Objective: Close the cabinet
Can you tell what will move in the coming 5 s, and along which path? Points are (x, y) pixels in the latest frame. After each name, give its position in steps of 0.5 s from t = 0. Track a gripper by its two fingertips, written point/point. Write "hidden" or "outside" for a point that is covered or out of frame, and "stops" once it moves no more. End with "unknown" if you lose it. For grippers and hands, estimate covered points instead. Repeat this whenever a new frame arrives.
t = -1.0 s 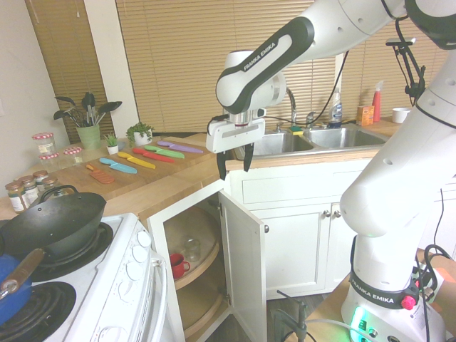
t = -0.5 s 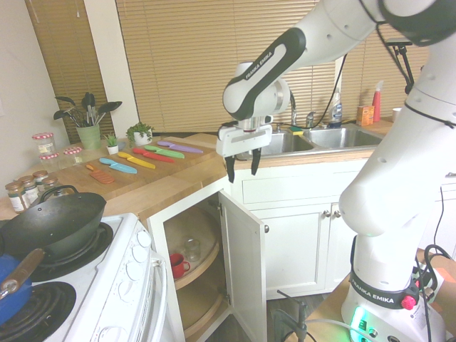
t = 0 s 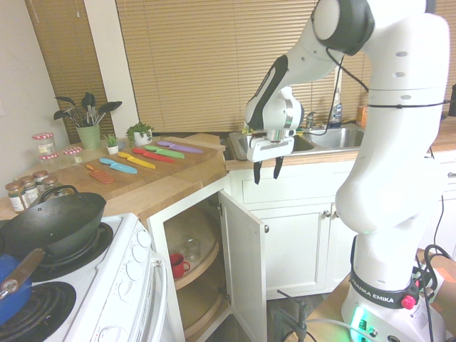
white cabinet door: (244, 268) (244, 268) (244, 268) (244, 268) (244, 268) (244, 268) (244, 268) (240, 270) (227, 274) (216, 271) (209, 267)
robot gripper: (256, 184)/(276, 179) (252, 202)/(269, 198) (248, 207)/(264, 204) (247, 209)/(260, 207) (250, 210)/(258, 207) (253, 211)/(256, 210) (251, 214)/(253, 214) (245, 219)/(248, 218) (227, 223)/(230, 221) (209, 224)/(212, 222) (198, 224)/(202, 222)

